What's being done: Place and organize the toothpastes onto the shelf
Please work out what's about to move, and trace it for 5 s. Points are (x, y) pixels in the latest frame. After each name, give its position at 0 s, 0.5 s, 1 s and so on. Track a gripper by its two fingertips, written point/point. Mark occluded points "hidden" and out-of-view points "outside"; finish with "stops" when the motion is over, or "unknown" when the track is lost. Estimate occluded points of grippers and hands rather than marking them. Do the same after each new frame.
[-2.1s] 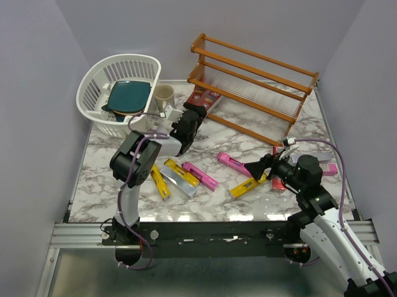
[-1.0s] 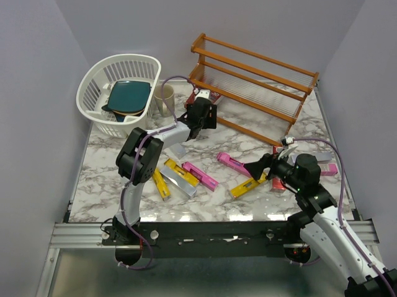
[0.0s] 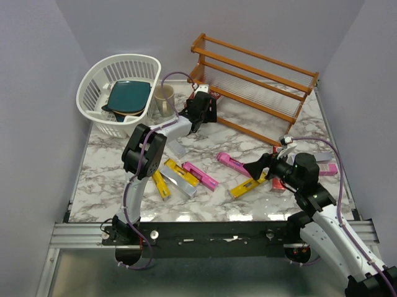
robot's left gripper: (198, 114)/(213, 115) (200, 110)/(215, 110) (197, 115)/(213, 116) (189, 108)/(206, 110) (204, 98)/(217, 107) (206, 100)/(215, 110) (205, 99)/(211, 104) (203, 101)/(209, 105) (201, 102)/(208, 106) (193, 98)/(207, 102) (184, 109)/(202, 108)

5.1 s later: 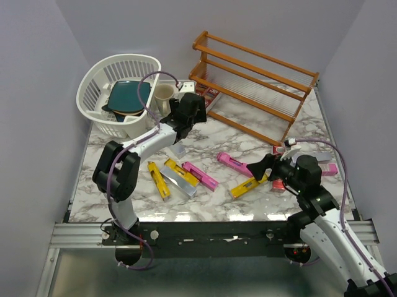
robot's left gripper: (183, 113)/(201, 111) (174, 124)/(193, 120) (190, 126)/(202, 116) (196, 116)/(204, 105) (195, 113)/(201, 103) (195, 113)/(200, 104) (198, 111)/(200, 106) (200, 108)/(202, 103) (199, 105)/(201, 100) (198, 108)/(201, 102) (196, 110)/(200, 100)
robot's right gripper: (248, 165)/(264, 161) (255, 164)/(272, 164) (250, 163)/(266, 162) (249, 163)/(265, 159) stops

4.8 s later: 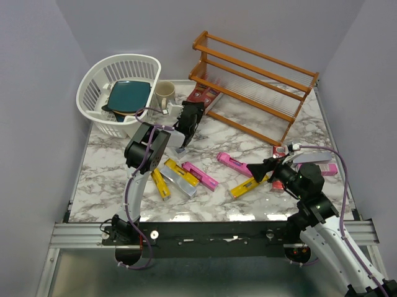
red toothpaste box: (279, 170) (279, 170) (279, 170) (279, 170) (279, 170) (279, 170) (279, 170) (278, 172) (275, 173) (273, 175) (271, 176)
robot's left gripper: (198, 109)/(201, 102) (195, 113)/(200, 101) (192, 115)/(200, 104) (183, 116)/(197, 108) (153, 138)/(171, 132) (122, 150)/(142, 145) (119, 153)/(142, 150) (122, 151)/(145, 150) (128, 150)/(151, 150) (152, 152)/(172, 156) (192, 161)/(210, 172)
robot's right gripper: (248, 165)/(263, 160) (247, 165)/(263, 160) (248, 165)/(263, 160) (251, 162)/(267, 161) (267, 151)/(288, 157) (272, 150)/(292, 158) (270, 147)/(288, 153) (268, 158)/(283, 163) (267, 159)/(281, 164) (268, 161)/(281, 168) (272, 157)/(283, 166)

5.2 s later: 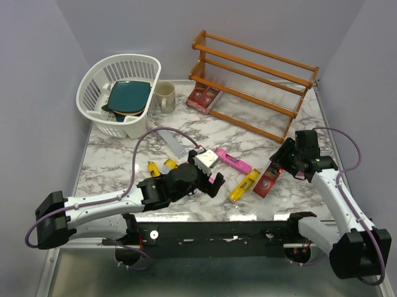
red toothpaste box: (270, 176) (268, 175) (266, 173) (266, 173) (264, 173) (259, 172) (242, 147) (231, 126) (227, 117) (224, 107) (221, 101)
robot's left gripper: (208, 164)/(225, 179) (239, 169)/(252, 189) (248, 171)/(263, 189) (251, 176)/(266, 192) (250, 178)/(260, 188) (246, 178)/(256, 187) (231, 162)/(242, 170) (217, 133)/(229, 138) (214, 118)/(225, 122) (217, 109)/(228, 114) (216, 107)/(226, 111)
robot's right gripper: (271, 158)/(282, 167) (269, 156)/(279, 164) (267, 155)/(277, 164) (267, 155)/(276, 164) (266, 156)/(275, 165) (261, 152)/(275, 165) (274, 143)/(291, 151) (290, 145)/(310, 152) (300, 150)/(320, 157) stops

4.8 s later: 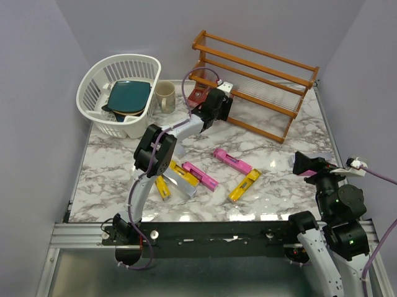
robot's left gripper: (216, 107)/(226, 111) (217, 104)/(227, 108) (214, 103)/(226, 107) (212, 104)/(224, 108) (209, 103)/(223, 108) (213, 100)/(227, 105) (227, 110)/(241, 116) (222, 109)/(237, 113) (217, 106)/(233, 110) (219, 109)/(234, 113) (229, 106)/(244, 111)

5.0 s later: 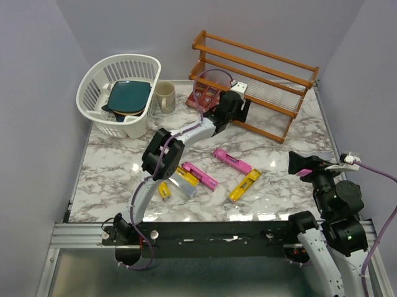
pink toothpaste box: (200, 176) (200, 176) (200, 176) (200, 176) (200, 176) (200, 176) (200, 176) (200, 176) (200, 176) (203, 171) (228, 143)
robot's left gripper: (229, 106)/(244, 111) (224, 110)/(240, 116) (220, 110)/(236, 115) (220, 109)/(237, 115) (200, 98)/(221, 101) (151, 121)/(175, 120) (133, 138)/(157, 137) (116, 140)/(139, 135) (119, 140)/(141, 135) stops
robot's right gripper: (292, 151)/(313, 155) (291, 151)/(312, 155) (291, 151)/(312, 155) (287, 152)/(308, 155) (266, 157)/(285, 155) (233, 175)/(247, 169) (215, 188)/(227, 177) (210, 188)/(219, 178) (211, 189)/(217, 182) (214, 186)/(219, 180) (229, 162)/(235, 161)

